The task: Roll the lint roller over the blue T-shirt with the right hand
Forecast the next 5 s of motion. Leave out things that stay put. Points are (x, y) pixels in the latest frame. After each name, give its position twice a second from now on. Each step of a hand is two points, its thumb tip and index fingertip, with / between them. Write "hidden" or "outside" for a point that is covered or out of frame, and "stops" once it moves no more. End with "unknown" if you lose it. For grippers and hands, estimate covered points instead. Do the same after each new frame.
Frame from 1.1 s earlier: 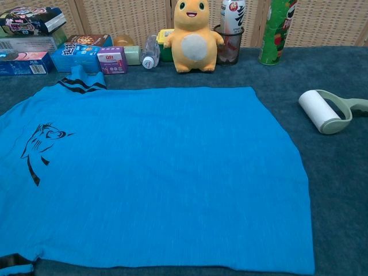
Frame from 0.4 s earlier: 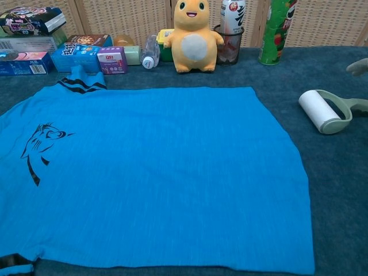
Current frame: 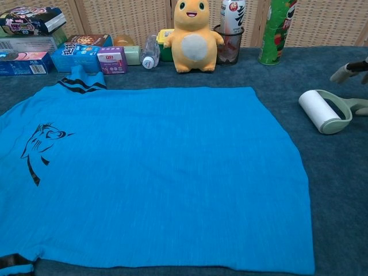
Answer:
green and white lint roller: (333, 110) (332, 113) (333, 107) (325, 106) (296, 86) (263, 90) (227, 114) (228, 120) (254, 113) (271, 108) (217, 101)
five-fingered robot hand: (355, 113)/(331, 80) (349, 119)/(327, 95) (352, 112)/(333, 99) (342, 107)/(322, 101) (309, 88)/(290, 81) (280, 91)/(262, 83) (246, 115)/(233, 105) (244, 121)/(233, 111) (272, 113)/(258, 104) (292, 103)/(276, 96) (238, 97)/(222, 88)

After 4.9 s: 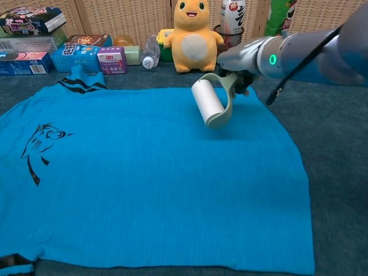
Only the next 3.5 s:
green and white lint roller: (219, 98) (201, 122) (229, 118) (272, 112) (277, 96) (299, 92) (314, 104) (315, 104)
five-fingered robot hand: (241, 94)/(224, 85) (219, 118)/(205, 110) (247, 115)/(232, 106) (292, 108)/(275, 101) (296, 91)/(279, 82) (311, 93)/(289, 73) (322, 103)/(290, 59) (327, 90)/(294, 39)

